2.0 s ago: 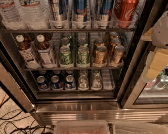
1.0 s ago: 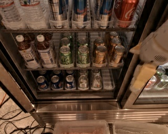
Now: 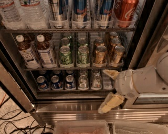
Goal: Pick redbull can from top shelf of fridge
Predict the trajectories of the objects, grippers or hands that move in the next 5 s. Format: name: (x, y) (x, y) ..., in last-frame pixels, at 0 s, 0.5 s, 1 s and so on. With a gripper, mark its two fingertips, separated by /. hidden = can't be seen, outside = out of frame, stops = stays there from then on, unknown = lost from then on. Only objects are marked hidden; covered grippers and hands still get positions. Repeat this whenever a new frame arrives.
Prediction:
robot gripper with yellow fingers: (100, 111)/(103, 71) (87, 100)/(99, 63) (74, 89)/(94, 55) (72, 89)/(94, 55) (71, 87)/(100, 58) (69, 80)/(104, 55) (61, 67)/(99, 42) (57, 60)/(94, 35) (57, 51)/(96, 29) (57, 47)/(97, 27) (57, 47)/(97, 27)

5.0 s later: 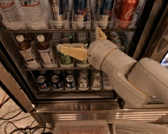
robot gripper with yellow fingers: (57, 47)/(97, 27) (52, 46)/(93, 25) (48, 44)/(88, 24) (46, 42)/(88, 23) (44, 41)/(87, 22) (43, 43)/(86, 23) (42, 46)/(87, 24) (42, 45)/(87, 24) (40, 43)/(85, 24) (43, 40)/(82, 24) (53, 34)/(72, 26)

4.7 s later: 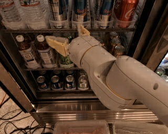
robot gripper with yellow fingers: (46, 38)/(79, 25) (57, 32)/(69, 27) (56, 32)/(69, 27) (51, 34)/(73, 25) (49, 35)/(74, 24) (48, 34)/(72, 23) (47, 29)/(70, 18) (45, 25)/(68, 13) (43, 22)/(66, 11) (44, 19)/(67, 10) (47, 17)/(70, 10)

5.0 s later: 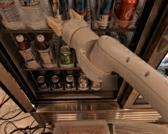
silver and blue Red Bull can: (56, 12) (56, 12) (56, 12) (56, 11) (56, 11) (56, 11) (56, 11) (56, 9) (54, 5) (51, 3) (50, 6)
robot gripper with yellow fingers: (47, 17)/(70, 10) (46, 16)/(68, 7) (44, 15)/(66, 7) (43, 15)/(64, 7) (46, 14)/(63, 7) (48, 13)/(63, 7) (48, 13)/(64, 7) (47, 12)/(63, 5) (44, 7)/(61, 2) (41, 6)/(59, 1) (40, 10)/(58, 2)

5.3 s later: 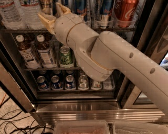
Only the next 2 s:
silver and blue Red Bull can: (49, 9) (52, 17) (55, 26) (49, 39) (59, 48)
robot gripper with yellow fingers: (39, 13)/(57, 3) (42, 24)/(59, 14) (45, 34)/(62, 24) (39, 48)/(55, 35) (51, 58)/(65, 43)

